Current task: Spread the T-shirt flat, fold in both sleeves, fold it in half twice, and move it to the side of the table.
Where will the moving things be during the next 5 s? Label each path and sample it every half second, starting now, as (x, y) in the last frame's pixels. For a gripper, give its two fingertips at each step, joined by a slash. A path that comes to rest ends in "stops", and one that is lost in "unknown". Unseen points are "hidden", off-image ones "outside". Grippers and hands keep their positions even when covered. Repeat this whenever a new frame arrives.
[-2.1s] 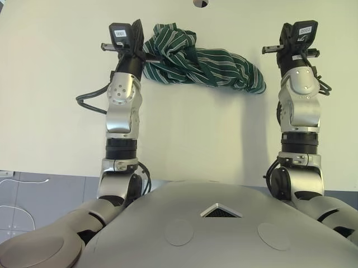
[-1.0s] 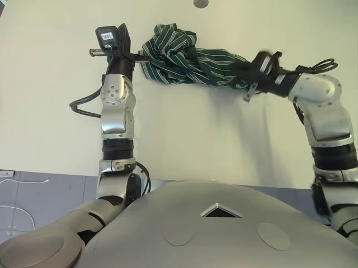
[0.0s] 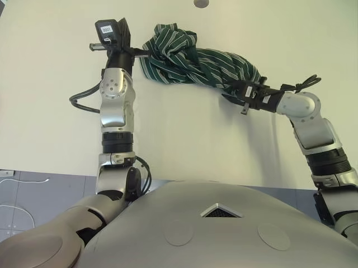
green striped T-shirt: (197, 61) (203, 61) (209, 60) (220, 80) (240, 67) (239, 74) (226, 84) (212, 95) (200, 93) (198, 42) (187, 8)
left gripper: (123, 18)/(125, 18) (145, 35)/(147, 36) (168, 51)/(170, 54) (182, 105)/(182, 108) (175, 13)/(181, 18) (201, 82)/(202, 85) (194, 81)/(195, 84) (188, 81)/(189, 84) (182, 81)/(183, 84) outside outside
right gripper: (222, 94)/(226, 83) (232, 65)/(236, 56) (243, 35)/(245, 30) (262, 20)/(264, 15) outside outside outside outside (252, 39)/(252, 35) outside outside

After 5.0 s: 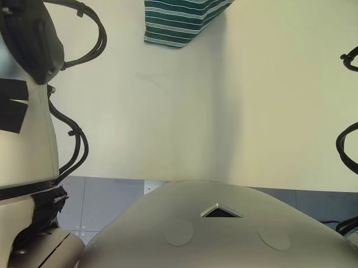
green striped T-shirt: (187, 8) (191, 4) (193, 47) (189, 92) (189, 96) (192, 93) (202, 87) (203, 83) (196, 82) (195, 81) (202, 79)
left gripper: outside outside (143, 99)/(143, 102) (146, 114)/(149, 123) (144, 107)/(146, 113) (148, 107)/(149, 110) (148, 98)/(149, 100) (144, 82)/(146, 84) (139, 62)/(141, 64) (137, 57)/(140, 58) (131, 68)/(134, 70)
right gripper: outside outside (256, 91)/(256, 88) (258, 116)/(259, 104) (234, 81)/(235, 73) (217, 61)/(217, 58) (235, 57)/(236, 54) (238, 47)/(239, 44) (226, 33)/(227, 30) (225, 36)/(226, 33) (222, 52)/(223, 49)

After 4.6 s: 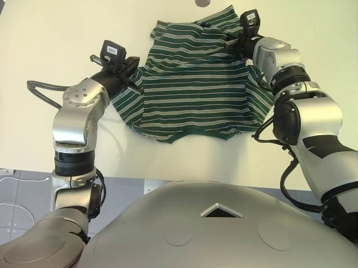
green striped T-shirt: (196, 81) (203, 78) (210, 75) (210, 75) (210, 75) (210, 75) (210, 76) (209, 90) (212, 94) (202, 97) (192, 99)
left gripper: (137, 56)/(140, 58) (129, 71)/(132, 73) (121, 87)/(124, 88) (130, 85)/(133, 88) (128, 87)/(131, 89) (130, 87)/(133, 89) (134, 80)/(137, 83) (130, 94)/(134, 97) (136, 92)/(139, 96) (126, 94)/(128, 98) (115, 94)/(117, 99)
right gripper: (225, 37)/(227, 34) (221, 56)/(222, 52) (216, 74)/(217, 71) (212, 78)/(213, 75) (213, 79)/(214, 76) (216, 83)/(216, 80) (216, 91)/(217, 88) (226, 107)/(226, 104) (245, 52)/(247, 49) (256, 42)/(257, 38) (256, 47)/(258, 43)

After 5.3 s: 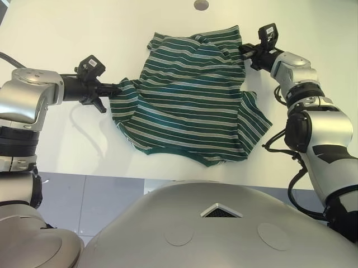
green striped T-shirt: (192, 99) (214, 97) (208, 97) (220, 99) (210, 109) (213, 119) (218, 109) (226, 100) stops
left gripper: (119, 87)/(121, 91) (126, 100)/(128, 103) (133, 89)/(135, 93) (131, 100)/(133, 103) (140, 89)/(142, 93) (166, 122)/(167, 126) (176, 109)/(176, 113) (178, 87)/(179, 93) (167, 48)/(169, 50) (151, 33)/(153, 35) (135, 18)/(138, 19)
right gripper: (238, 49)/(240, 46) (284, 60)/(285, 57) (230, 40)/(232, 37) (261, 46)/(262, 43) (243, 55)/(244, 52) (249, 84)/(250, 82) (247, 64)/(247, 61) outside (247, 45)/(248, 42) (254, 53)/(255, 50) (262, 62)/(263, 58)

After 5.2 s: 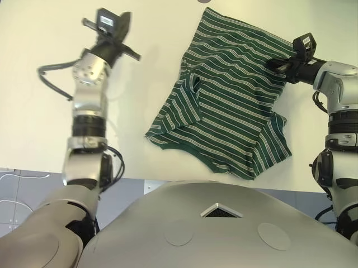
green striped T-shirt: (227, 98) (221, 98) (214, 97) (216, 82) (214, 83) (223, 84) (231, 85) (228, 85) (226, 85) (225, 86) (223, 77)
left gripper: (128, 12)/(131, 13) (178, 59)/(180, 61) (185, 103)/(187, 106) (192, 89)/(194, 92) (186, 74)/(189, 76) (184, 74)/(186, 76) (181, 74)/(183, 76) (177, 80)/(180, 84) (162, 108)/(165, 121) (170, 122)/(169, 131) (175, 87)/(175, 90)
right gripper: (265, 65)/(266, 61) (257, 65)/(258, 62) (248, 68)/(248, 64) (273, 37)/(274, 33) (275, 116)/(279, 111) (289, 117)/(291, 112) (294, 121)/(295, 117) (269, 122)/(269, 115) (282, 130)/(280, 113) (260, 141)/(258, 131) (260, 108)/(260, 103)

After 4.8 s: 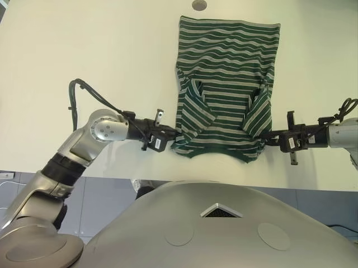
green striped T-shirt: (225, 88) (219, 60) (229, 54) (232, 53) (232, 57) (229, 63) (229, 63) (229, 64) stops
left gripper: (180, 132)/(180, 136) (168, 18)/(169, 22) (188, 32)/(189, 36) (197, 51)/(198, 55) (199, 74)/(200, 77) (199, 71)/(200, 74) stops
right gripper: (259, 140)/(259, 135) (261, 60)/(262, 56) (266, 38)/(268, 34) (265, 38)/(267, 34) (260, 51)/(261, 47) (252, 63)/(253, 59) (256, 59)/(257, 55) (256, 60)/(257, 56) (255, 60)/(257, 56) (255, 60)/(257, 56) (257, 66)/(258, 62)

